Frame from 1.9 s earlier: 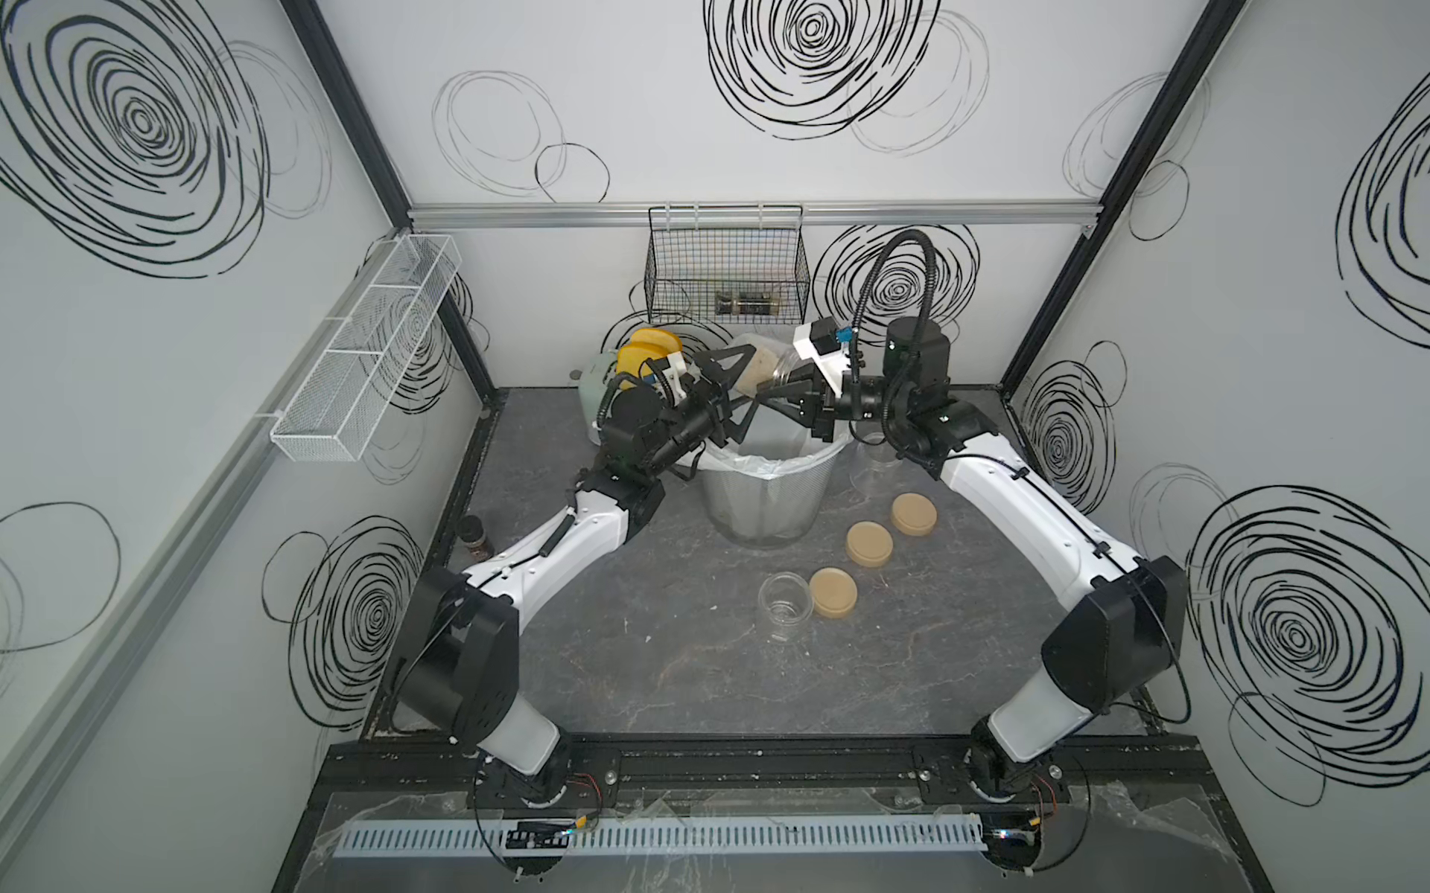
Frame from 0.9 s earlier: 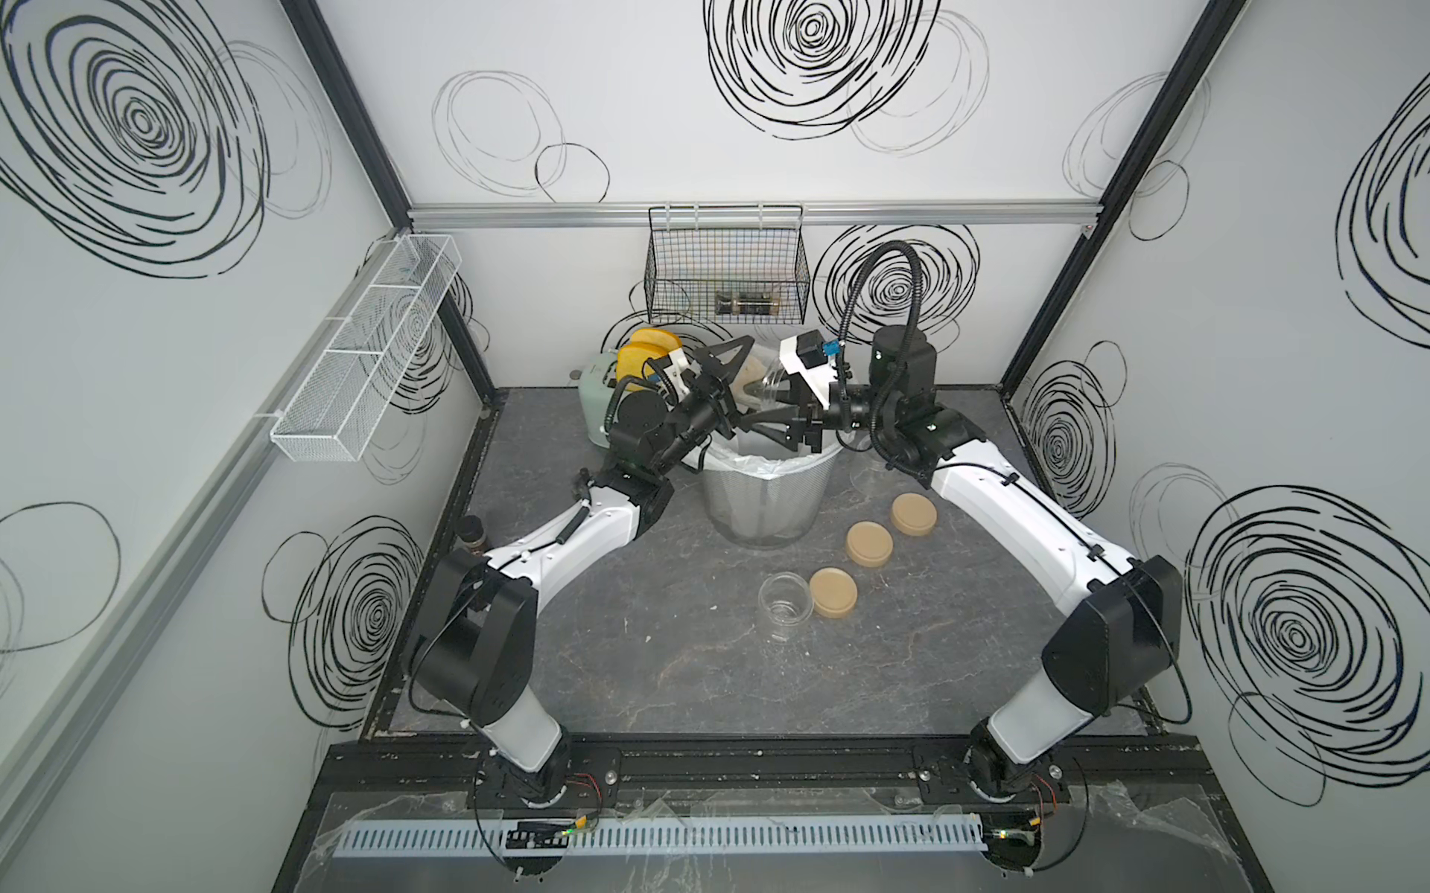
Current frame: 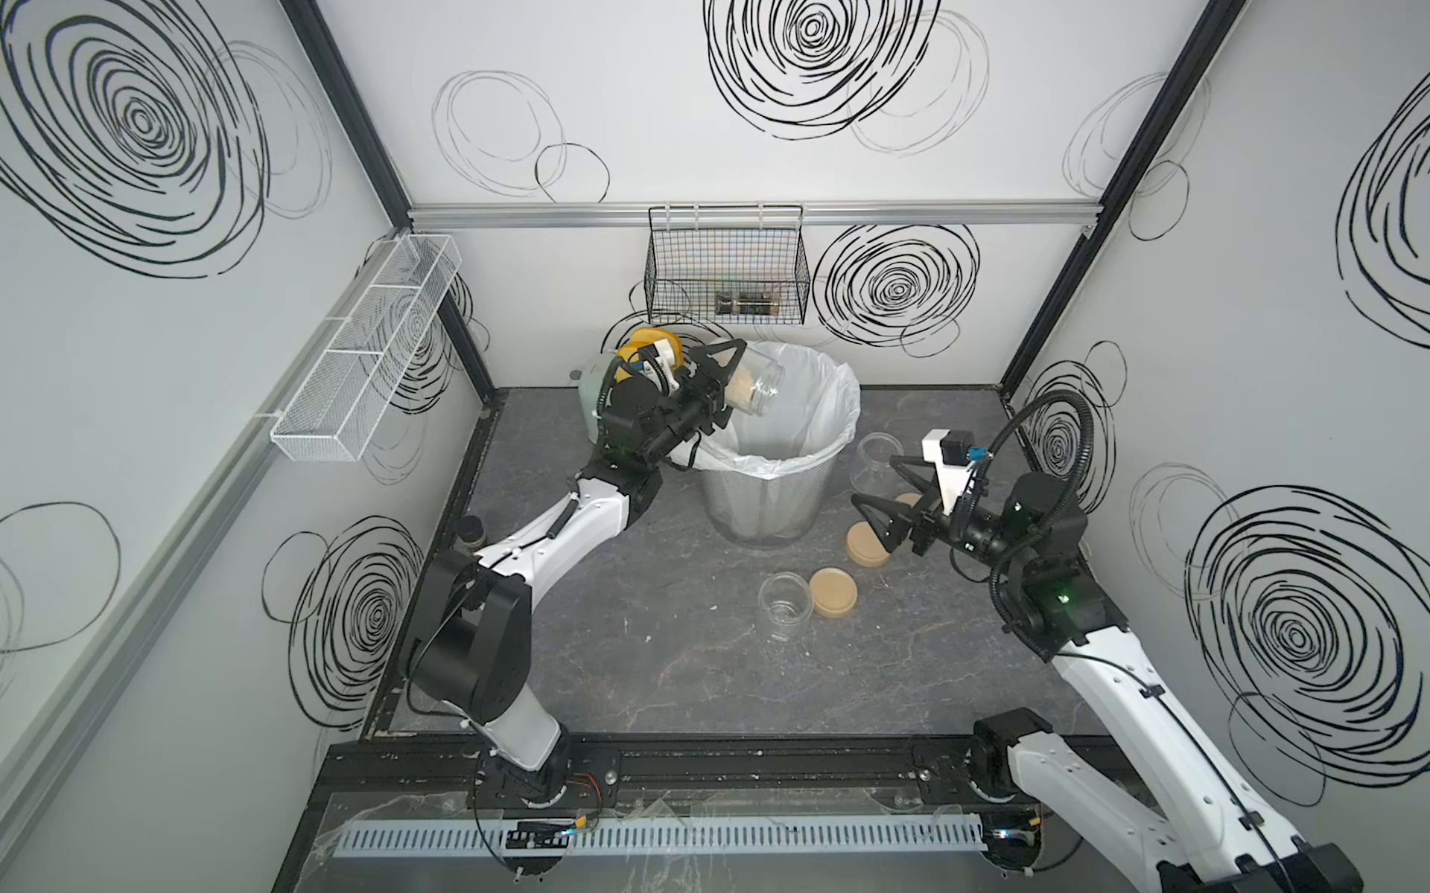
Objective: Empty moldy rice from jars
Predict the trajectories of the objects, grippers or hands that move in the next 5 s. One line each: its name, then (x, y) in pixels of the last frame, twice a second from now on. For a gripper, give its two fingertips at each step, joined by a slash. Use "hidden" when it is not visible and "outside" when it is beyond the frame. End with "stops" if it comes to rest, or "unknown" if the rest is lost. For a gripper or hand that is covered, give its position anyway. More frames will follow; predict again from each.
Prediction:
clear glass jar: (753, 380) (751, 367) (747, 364) (744, 366) (742, 364) (733, 359) (710, 343) (708, 335) (719, 333) (760, 335) (796, 380)
robot's left gripper: (740, 380)/(743, 344) (734, 361)/(745, 328) (724, 358)/(745, 329) (721, 360)/(745, 334) (716, 356)/(744, 333) (709, 351)/(740, 330) (700, 343)/(735, 326) (700, 335)/(741, 323) (712, 331)/(759, 327) (740, 326)/(794, 339) (777, 346)/(824, 384)
robot's right gripper: (852, 497)/(889, 461) (860, 504)/(899, 476) (858, 514)/(896, 489) stops

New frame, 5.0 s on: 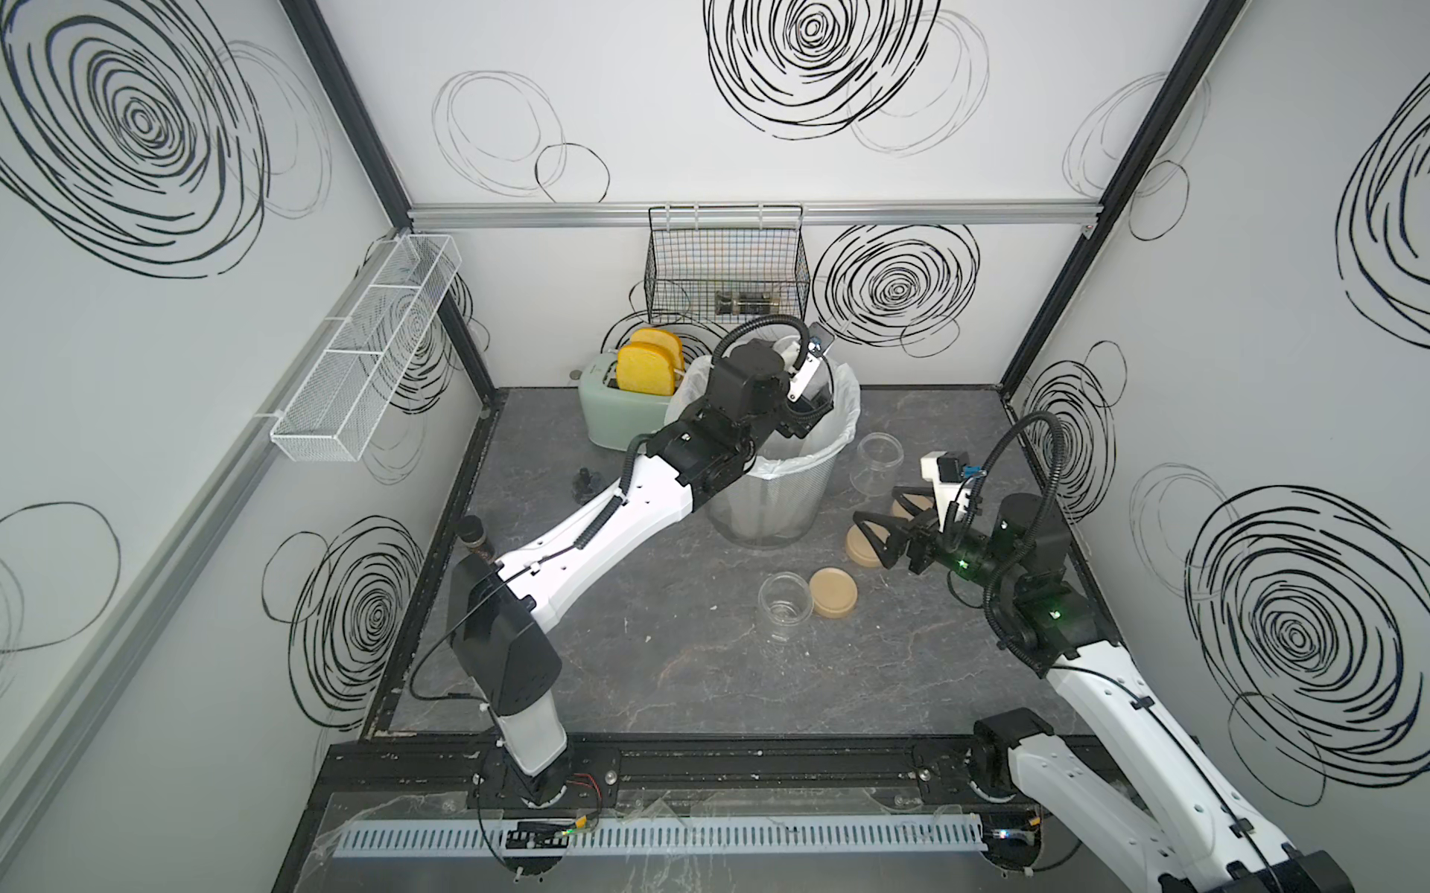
clear glass jar: (796, 380) (816, 406) (790, 379) (731, 359) (757, 373) (764, 348) (769, 364) (776, 363) (773, 364) (784, 364) (791, 371)
robot's left gripper: (777, 346)/(824, 384) (778, 349)/(811, 395) (761, 349)/(805, 388) (718, 354)/(769, 364) (735, 355)/(788, 377) (740, 337)/(794, 353) (746, 359)/(798, 375) (735, 357)/(782, 363) (764, 351)/(795, 346) (786, 354)/(803, 345) (793, 366)/(806, 357)
robot's right gripper: (855, 515)/(892, 492) (854, 516)/(892, 493) (854, 517)/(892, 493) (853, 517)/(889, 494) (851, 518)/(888, 495) (851, 519)/(887, 496) (853, 519)/(889, 495) (853, 517)/(889, 494) (842, 472)/(869, 443) (809, 436)/(825, 403) (787, 421)/(797, 395)

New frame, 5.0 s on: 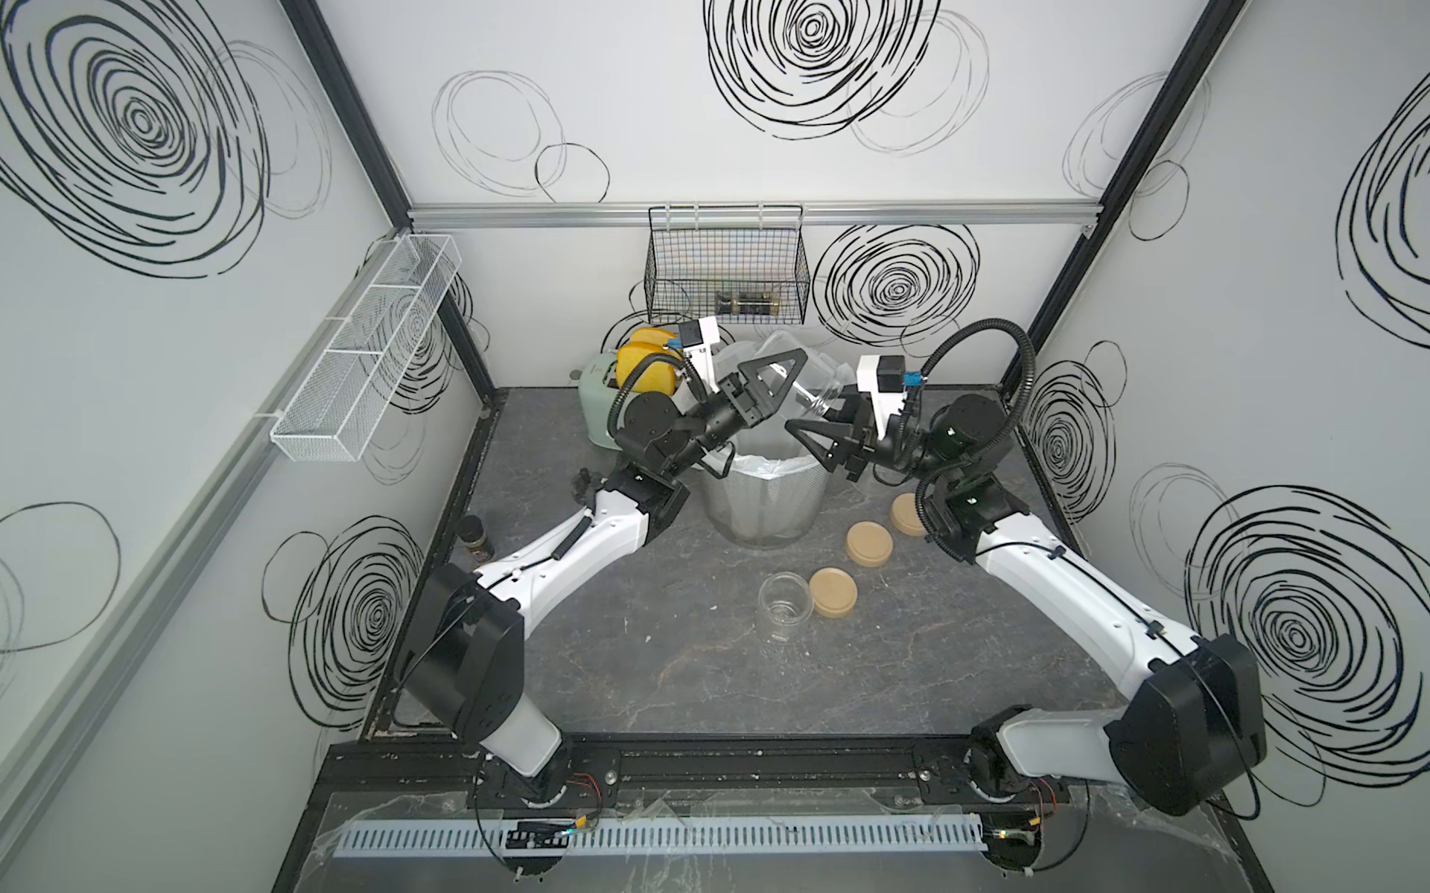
clear glass jar: (791, 371) (787, 379) (772, 392) (765, 395) (778, 377) (767, 389) (699, 466) (688, 519) (698, 564) (706, 603) (705, 606)
robot's left gripper: (792, 365)/(805, 355) (795, 373)/(804, 359) (758, 387)/(780, 379) (758, 388)/(779, 381) (748, 367)/(750, 354) (697, 363)/(699, 352) (592, 380)/(618, 366) (562, 415)/(591, 396) (564, 424)/(593, 405) stops
robot's right gripper: (787, 422)/(798, 394) (783, 416)/(785, 408) (776, 430)/(777, 422) (775, 431)/(776, 423) (778, 405)/(780, 397) (781, 399)/(783, 393) (714, 481)/(715, 474) (681, 604)/(681, 596) (692, 631)/(692, 624) (704, 635)/(705, 628) (705, 637)/(705, 631)

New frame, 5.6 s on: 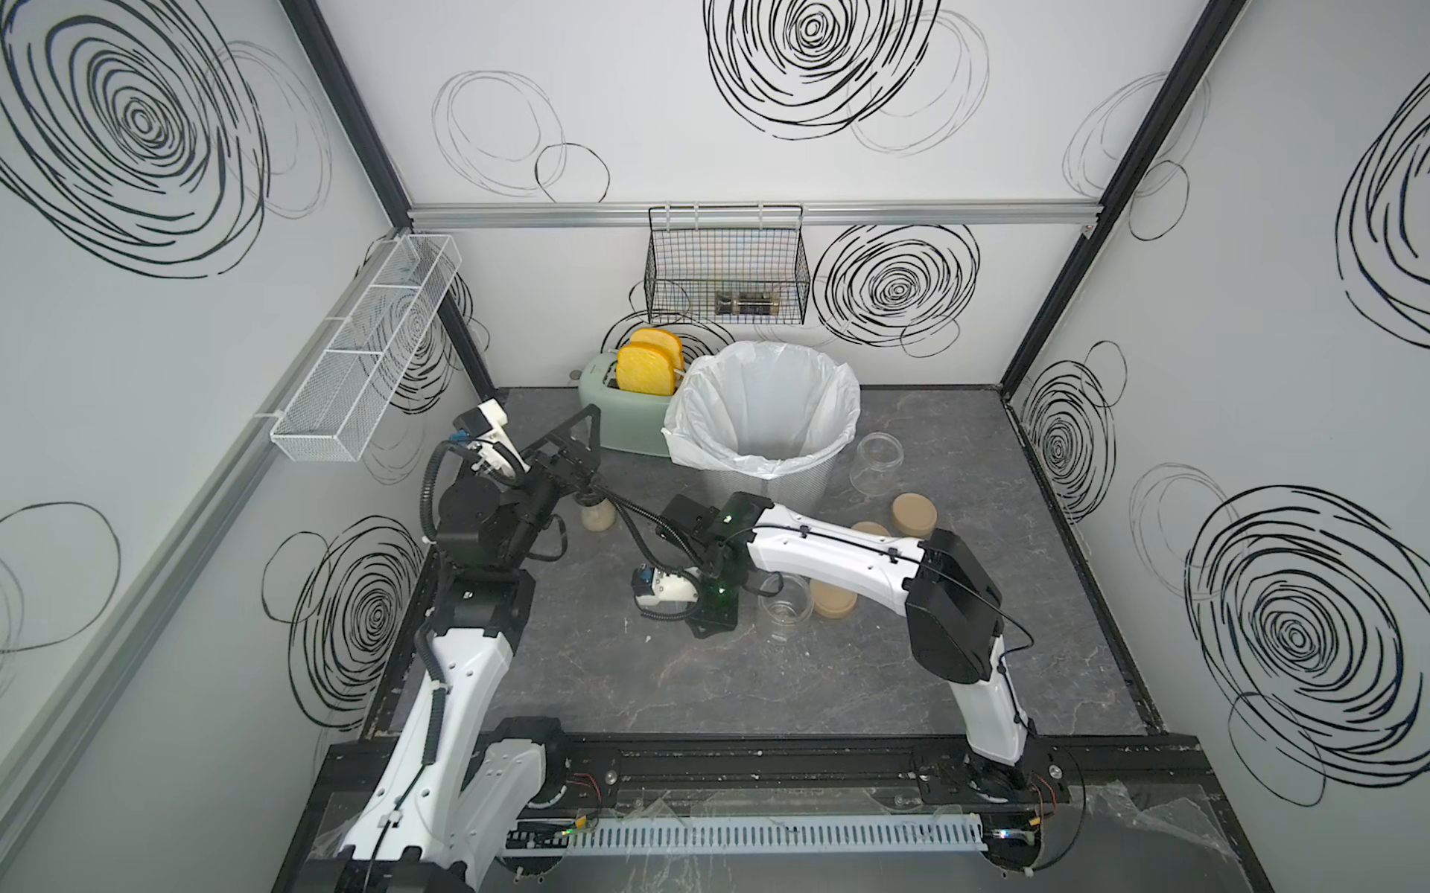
robot's left gripper: (565, 428)/(595, 409) (564, 428)/(595, 409) (563, 430)/(595, 411) (561, 434)/(595, 415) (554, 440)/(593, 421) (549, 443)/(598, 429) (553, 465)/(609, 457) (557, 491)/(617, 488) (555, 517)/(614, 513) (535, 533)/(591, 524) (549, 508)/(605, 503)
robot's right gripper: (700, 637)/(702, 618) (698, 637)/(700, 612) (697, 622)/(700, 592) (711, 582)/(717, 549) (774, 521)/(796, 487) (849, 486)/(888, 468) (896, 487)/(949, 484) (915, 507)/(969, 512) (924, 533)/(980, 540) (942, 513)/(999, 525) (931, 503)/(986, 511)

